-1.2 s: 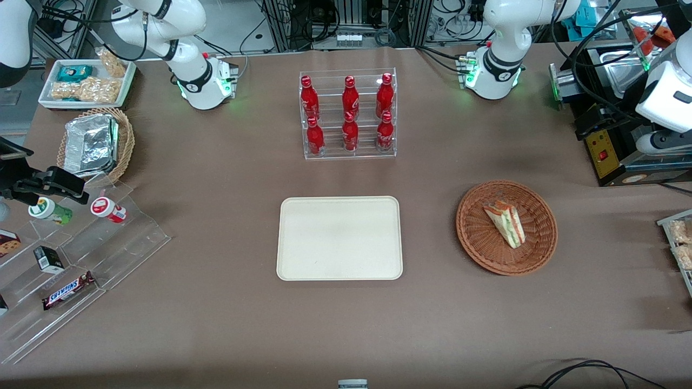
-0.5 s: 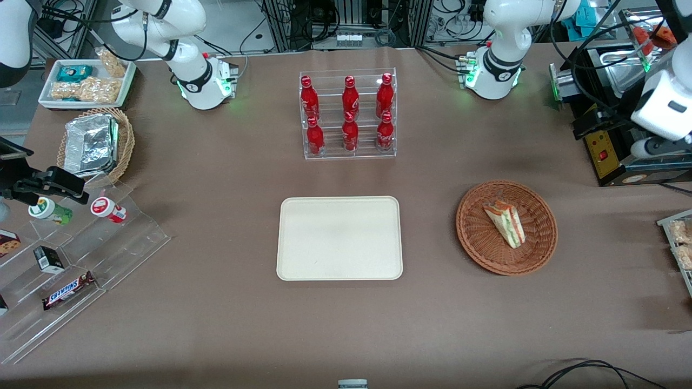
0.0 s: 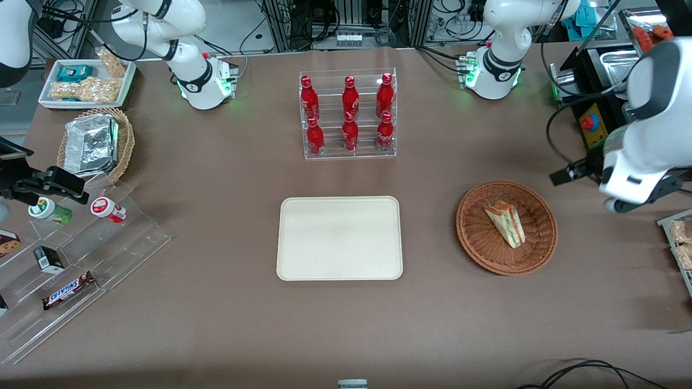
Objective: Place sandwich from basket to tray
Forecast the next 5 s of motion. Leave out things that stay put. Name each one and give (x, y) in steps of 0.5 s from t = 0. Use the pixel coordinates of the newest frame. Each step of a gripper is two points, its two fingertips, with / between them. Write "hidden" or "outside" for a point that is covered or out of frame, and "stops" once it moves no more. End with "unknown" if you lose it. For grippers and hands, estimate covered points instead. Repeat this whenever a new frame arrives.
wrapped triangular sandwich: (505, 224) (505, 224) (505, 224) (505, 224) (505, 224) (505, 224) (506, 223) (505, 221) (444, 217) (406, 225) (368, 232)
gripper: (554, 178)/(589, 162) (535, 207)/(563, 188) (520, 227)/(543, 208) (514, 233)/(535, 213) (509, 234)/(530, 215) (502, 233)/(522, 214) (497, 228)/(513, 214) (506, 221)/(513, 216) (436, 200)/(442, 199) (364, 208)/(368, 208) (346, 229)/(352, 229)

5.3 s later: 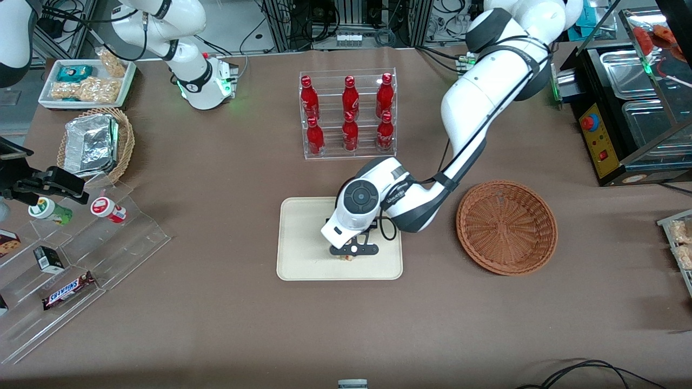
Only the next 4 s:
gripper: (341, 232)/(358, 231) (346, 228)/(379, 222) (422, 170)/(461, 159) (528, 146)/(571, 133) (569, 141)/(609, 126) (574, 139)/(615, 123) (573, 128)/(615, 113) (578, 127)/(621, 113) (576, 124)/(621, 115)

